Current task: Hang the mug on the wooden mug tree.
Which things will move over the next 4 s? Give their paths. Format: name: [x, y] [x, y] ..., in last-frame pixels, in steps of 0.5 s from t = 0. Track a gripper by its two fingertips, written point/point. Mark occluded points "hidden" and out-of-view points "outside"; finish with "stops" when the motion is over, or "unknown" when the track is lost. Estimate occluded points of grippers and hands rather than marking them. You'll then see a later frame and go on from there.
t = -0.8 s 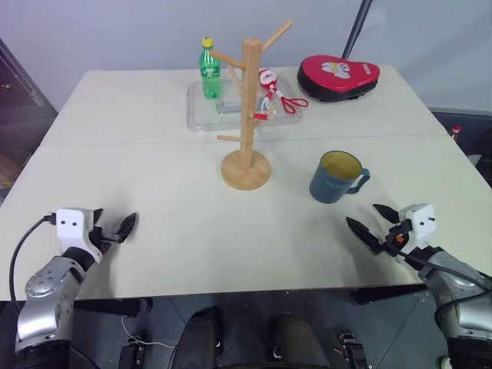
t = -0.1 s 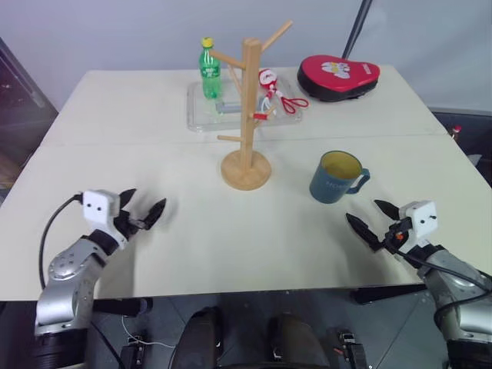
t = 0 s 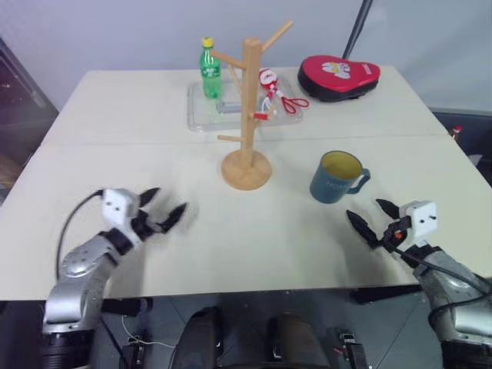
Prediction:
blue mug with yellow interior: [337, 177] [337, 177] [337, 177] [322, 176] [307, 176] [286, 169] [265, 153] [253, 141] [244, 141]
left gripper: [160, 188]/[187, 203] [205, 196]/[227, 222] [241, 203]/[259, 237] [230, 195]/[248, 227] [218, 188]/[238, 217] [203, 176]/[224, 205] [188, 161]/[210, 191] [184, 154]/[207, 184] [185, 150]/[209, 181]
right gripper: [347, 210]/[376, 199] [350, 197]/[381, 189] [352, 188]/[386, 183] [339, 175]/[362, 170] [326, 162]/[337, 157] [305, 147]/[310, 141] [281, 128]/[285, 123] [269, 116]/[273, 112] [258, 118]/[263, 114]

